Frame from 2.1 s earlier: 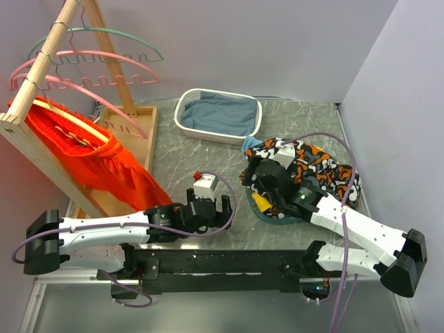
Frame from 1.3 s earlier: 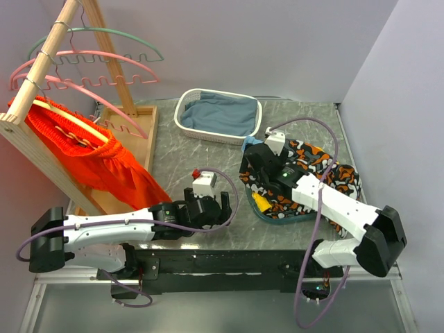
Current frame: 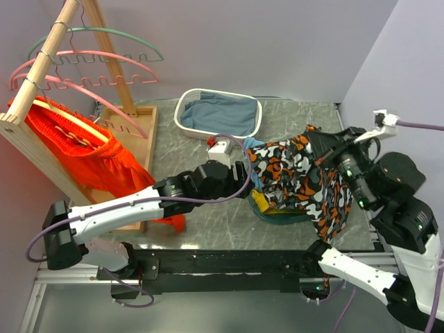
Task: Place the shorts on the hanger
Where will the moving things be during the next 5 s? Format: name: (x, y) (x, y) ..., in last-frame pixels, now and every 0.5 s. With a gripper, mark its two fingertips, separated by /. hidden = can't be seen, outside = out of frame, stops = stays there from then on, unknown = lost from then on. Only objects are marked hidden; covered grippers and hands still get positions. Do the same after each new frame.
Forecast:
orange camouflage shorts: (304, 177) (302, 177) (303, 178) (284, 174) (252, 172) (241, 190) (240, 189) (245, 173) (243, 152) (232, 166) (232, 192)
robot's left gripper: (237, 182)/(254, 184) (239, 184)/(254, 187) (253, 182)/(269, 188) (252, 171)/(252, 171) (193, 105)/(193, 105) (233, 122)/(233, 122) (230, 115)/(230, 115) (217, 110)/(217, 110) (180, 96)/(180, 96) (212, 124)/(212, 124) (218, 168)/(218, 168)
robot's right gripper: (306, 128)/(306, 128) (295, 127)/(295, 127) (291, 128)/(291, 128) (287, 126)/(287, 126) (274, 150)/(280, 149) (253, 169)/(269, 171) (261, 179)/(279, 184) (274, 163)/(274, 163) (244, 93)/(245, 93) (286, 125)/(287, 126) (283, 164)/(292, 166)

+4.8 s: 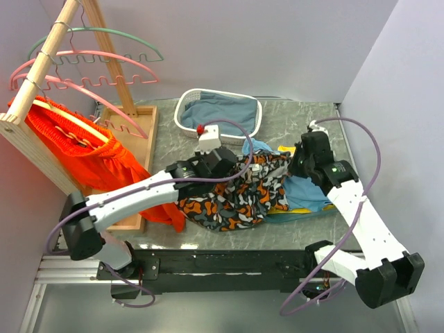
pink hanger: (82, 103) (82, 103) (82, 103) (82, 103) (82, 103) (82, 103) (81, 101) (79, 100) (77, 98) (77, 96) (78, 91)
robot's left gripper: (220, 163)/(220, 163) (216, 175)/(216, 175) (219, 182)/(219, 182) (214, 194)/(214, 194) (213, 194)/(213, 194) (212, 195)/(212, 195) (211, 194)/(211, 194) stops
robot's right gripper: (289, 166)/(290, 166) (266, 156)/(283, 157) (197, 109)/(214, 100) (132, 132)/(147, 115) (120, 130)/(135, 113) (116, 136)/(129, 121) (117, 127)/(118, 125) (113, 124)/(115, 122) (113, 122)/(115, 120) (117, 115)/(118, 113) (128, 114)/(129, 112)

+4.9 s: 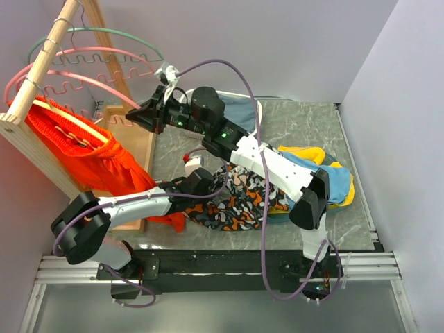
orange camouflage shorts: (232, 194) (232, 194) (232, 194) (232, 194) (232, 194) (232, 194) (231, 190) (229, 183) stops
pink hanger: (78, 93) (78, 85) (87, 85) (90, 85) (99, 87) (145, 93) (237, 117) (289, 151) (274, 169) (252, 173) (244, 175)
robot's left gripper: (208, 193)/(208, 193) (208, 193)/(208, 193) (208, 193)/(208, 193) (208, 193)/(208, 193) (208, 192)/(208, 192) (208, 192)/(208, 192) (216, 171)/(216, 171) (215, 139)/(215, 139) (215, 138)/(215, 138) (215, 151)/(215, 151) (207, 163)/(218, 164)
robot's right gripper: (126, 115)/(128, 113) (133, 106)/(134, 104) (142, 109)/(143, 108) (149, 111)/(150, 109) (161, 116)/(162, 114) (195, 124)/(196, 122) (277, 149)/(278, 148) (320, 185)/(322, 184) (299, 196)/(300, 196) (275, 195)/(277, 194) (261, 197)/(263, 196)

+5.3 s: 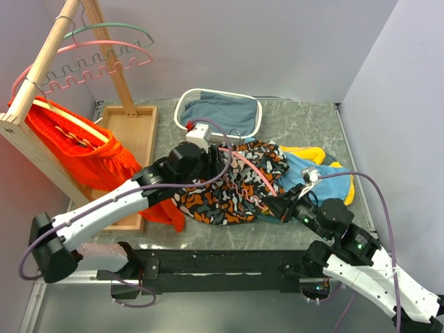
orange camouflage shorts: (229, 183) (229, 183) (229, 183) (229, 183) (230, 182) (229, 177) (231, 176) (231, 175) (231, 173) (229, 168) (230, 161)
pink hanger: (243, 175) (243, 175) (243, 175) (243, 175) (243, 175) (238, 176) (231, 180) (231, 180) (232, 177) (234, 165) (239, 153)
robot's left gripper: (211, 162)/(225, 164) (221, 167)/(232, 167) (219, 163)/(225, 157) (221, 155)/(226, 146) (228, 153)/(230, 146) (232, 145)/(232, 145) (230, 151)/(230, 151) (232, 149)/(232, 149) (233, 149)/(233, 148) (234, 132)/(234, 132) (235, 119)/(235, 119)
robot's right gripper: (261, 197)/(263, 196) (261, 196)/(262, 195) (260, 196)/(262, 195) (260, 196)/(261, 195) (259, 196)/(261, 195) (258, 194)/(269, 189) (258, 152)/(275, 156) (253, 143)/(269, 147) (260, 149)/(267, 150) (278, 164)/(278, 164) (265, 146)/(276, 149)

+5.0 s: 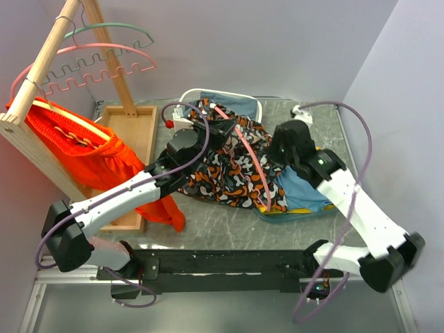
orange camouflage shorts: (230, 161) (230, 161) (229, 157) (233, 155) (235, 151) (236, 151) (236, 151) (233, 149) (232, 142) (233, 141) (235, 139)
pink hanger: (239, 153) (239, 153) (241, 144) (246, 137) (250, 131) (253, 129) (254, 129) (248, 126) (237, 122) (243, 119) (248, 115)
robot's left gripper: (235, 119)/(235, 119) (235, 119)/(235, 119) (235, 111)/(235, 110) (239, 101)/(239, 101) (241, 93)/(241, 92) (242, 92)/(242, 91) (240, 92)/(240, 92) (233, 91)/(233, 91) (227, 91)/(227, 91) (237, 84)/(237, 83) (242, 80)/(242, 79)
robot's right gripper: (267, 148)/(277, 150) (267, 145)/(272, 146) (277, 159)/(277, 159) (271, 164)/(271, 164) (274, 166)/(274, 166) (279, 165)/(279, 165) (285, 163)/(285, 163) (282, 160)/(282, 160) (285, 160)/(285, 160) (282, 168)/(282, 168) (283, 171)/(283, 171)

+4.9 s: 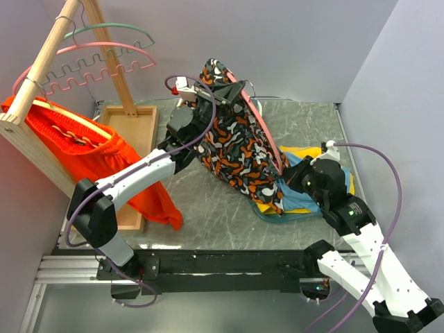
orange camouflage shorts: (235, 140) (234, 135) (233, 133) (236, 140) (239, 139) (239, 137) (238, 137) (237, 137) (238, 146) (239, 155) (245, 160)
pink hanger: (248, 116) (249, 110) (248, 107) (245, 112) (249, 112) (244, 107) (245, 106) (245, 107) (248, 116) (251, 124) (246, 128)
robot's left gripper: (242, 80)/(242, 80) (243, 76)/(243, 76) (245, 78)/(245, 77) (245, 90)/(245, 90) (242, 81)/(242, 81) (235, 76)/(235, 75) (237, 77)/(237, 76) (239, 76)/(239, 75) (241, 85)/(242, 83) (241, 103)/(247, 91) (229, 143)/(243, 142)
robot's right gripper: (283, 171)/(283, 171) (285, 170)/(285, 170) (286, 161)/(286, 161) (279, 140)/(279, 140) (287, 135)/(301, 134) (285, 162)/(303, 152) (270, 166)/(289, 156) (264, 154)/(276, 147) (268, 155)/(271, 153) (275, 158)/(278, 156) (268, 159)/(271, 157)

